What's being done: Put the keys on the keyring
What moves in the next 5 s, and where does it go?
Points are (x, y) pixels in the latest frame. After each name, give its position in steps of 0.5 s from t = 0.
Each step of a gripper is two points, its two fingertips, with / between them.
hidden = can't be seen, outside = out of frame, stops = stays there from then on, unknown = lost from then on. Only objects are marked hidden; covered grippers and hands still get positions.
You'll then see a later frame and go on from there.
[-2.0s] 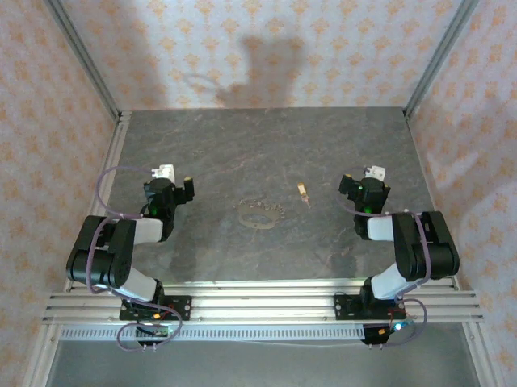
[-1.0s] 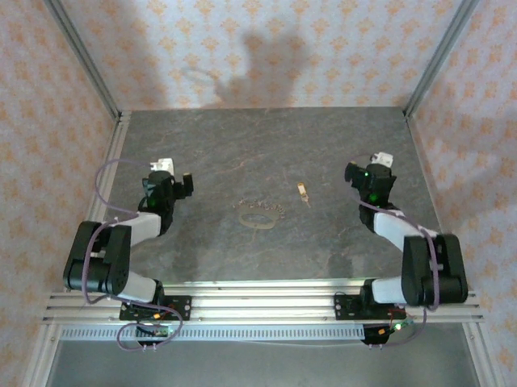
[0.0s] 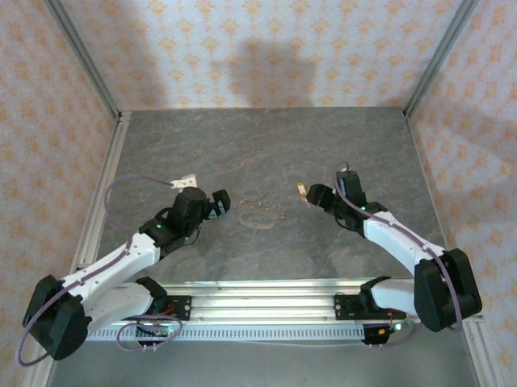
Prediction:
robot's left gripper: (196, 201)/(222, 194) (213, 211)/(239, 203) (219, 212)/(244, 203) (220, 212)/(245, 203) (219, 210)/(244, 202) (219, 210)/(244, 201) (225, 218)/(249, 209) (233, 213)/(257, 204) (229, 197)/(252, 186) (229, 189)/(252, 179) (221, 196)/(244, 186)
robot's right gripper: (312, 193)/(329, 201) (283, 205)/(299, 209) (274, 205)/(290, 208) (267, 205)/(283, 207) (266, 202)/(281, 204) (280, 209)/(296, 209) (277, 213)/(292, 212) (269, 213)/(283, 213) (261, 210)/(274, 212) (267, 202)/(280, 205) (271, 213)/(284, 212)

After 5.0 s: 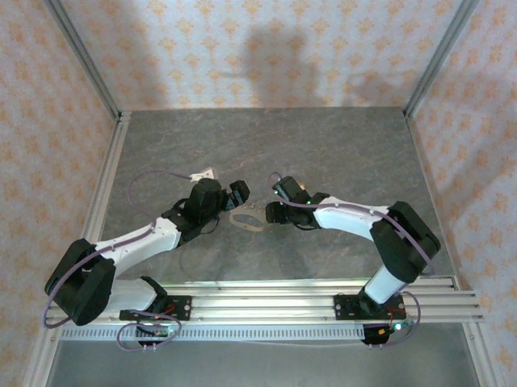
oval metal keyring plate: (250, 217) (249, 217) (247, 218) (243, 219) stops
robot's right gripper: (271, 213)/(284, 212) (264, 217)/(277, 215) (261, 216)/(272, 214) (258, 220)/(268, 219) (260, 215)/(272, 214) (259, 218)/(269, 216) (260, 223)/(268, 223) (260, 223)/(267, 222) (260, 220)/(271, 219) (258, 240)/(271, 236) (251, 227)/(263, 224)

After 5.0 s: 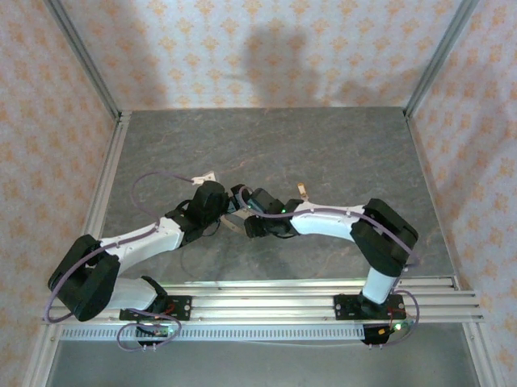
robot's left gripper: (221, 201)/(245, 191) (223, 201)/(246, 192) (215, 196)/(239, 187) (209, 195)/(234, 185) (209, 195)/(234, 185) (210, 195)/(234, 186) (210, 196)/(234, 187) (211, 197)/(235, 187) (211, 197)/(235, 187) (217, 200)/(240, 193) (252, 216)/(270, 219)
robot's right gripper: (251, 227)/(263, 224) (255, 222)/(267, 219) (250, 236)/(262, 233) (250, 236)/(262, 233) (249, 209)/(261, 207) (261, 225)/(273, 223) (258, 224)/(268, 223) (255, 224)/(263, 223) (255, 224)/(265, 223) (266, 216)/(277, 216) (289, 214)/(309, 218)

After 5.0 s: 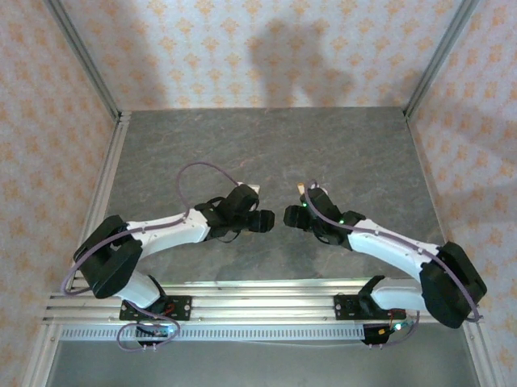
robot's left gripper: (252, 216)/(270, 219) (259, 221)/(272, 225) (258, 220)/(271, 224) (258, 219)/(271, 223) (262, 219)/(274, 222) (262, 220)/(274, 224) (252, 211)/(268, 213) (224, 195)/(243, 191) (212, 190)/(230, 183) (204, 190)/(223, 182) (204, 191)/(223, 183)
robot's right gripper: (289, 214)/(309, 218) (293, 214)/(315, 219) (293, 214)/(316, 219) (293, 214)/(316, 219) (293, 214)/(316, 219) (293, 214)/(316, 220) (286, 219)/(304, 222) (266, 230)/(279, 224) (260, 231)/(269, 222) stops

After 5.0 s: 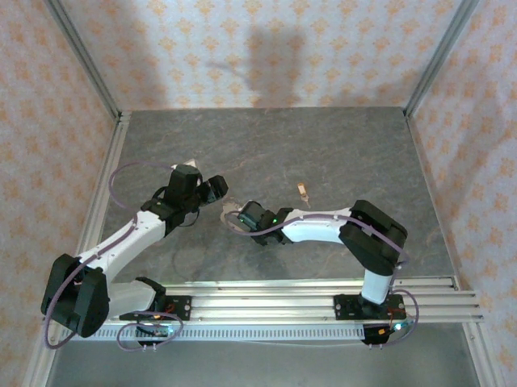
oval metal keyring plate: (237, 218) (238, 216) (239, 215) (246, 211) (261, 203) (274, 192) (274, 172) (272, 163) (273, 159) (261, 157) (261, 154)
robot's left gripper: (204, 191)/(223, 183) (204, 191)/(222, 183) (205, 191)/(223, 184) (206, 190)/(224, 183) (216, 188)/(232, 181) (236, 173)/(250, 169) (243, 146)/(255, 141) (253, 130)/(265, 128) (251, 120)/(258, 120) (261, 122)/(265, 121) (264, 125)/(267, 124)
robot's right gripper: (261, 230)/(267, 224) (260, 229)/(265, 224) (263, 220)/(263, 220) (263, 202)/(263, 202) (266, 186)/(266, 186) (273, 169)/(273, 169) (279, 150)/(279, 150) (273, 140)/(273, 140) (271, 132)/(271, 132) stops

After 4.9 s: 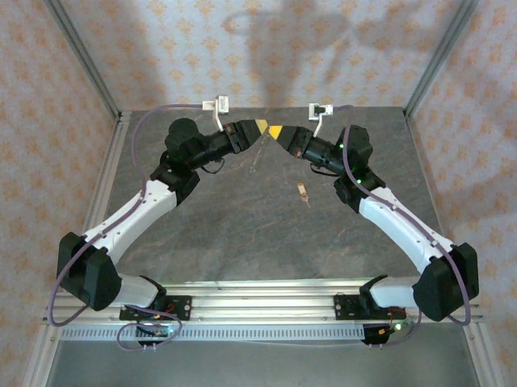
oval metal keyring plate: (259, 153) (269, 156) (270, 156) (272, 157) (273, 157) (274, 156) (276, 155) (277, 154) (279, 154) stops
robot's left gripper: (262, 124)/(266, 123) (268, 128)/(270, 127) (268, 133)/(270, 132) (272, 133)/(274, 133) (275, 131)/(276, 131) (266, 126)/(272, 126) (271, 129)/(277, 128) (271, 124)/(276, 123) (274, 124)/(278, 123) (277, 127)/(281, 126) (280, 126)/(281, 126)
robot's right gripper: (271, 129)/(271, 129) (273, 129)/(273, 129) (277, 130)/(277, 130) (277, 130)/(277, 130) (279, 129)/(279, 129) (289, 126)/(289, 126) (287, 125)/(287, 125) stops

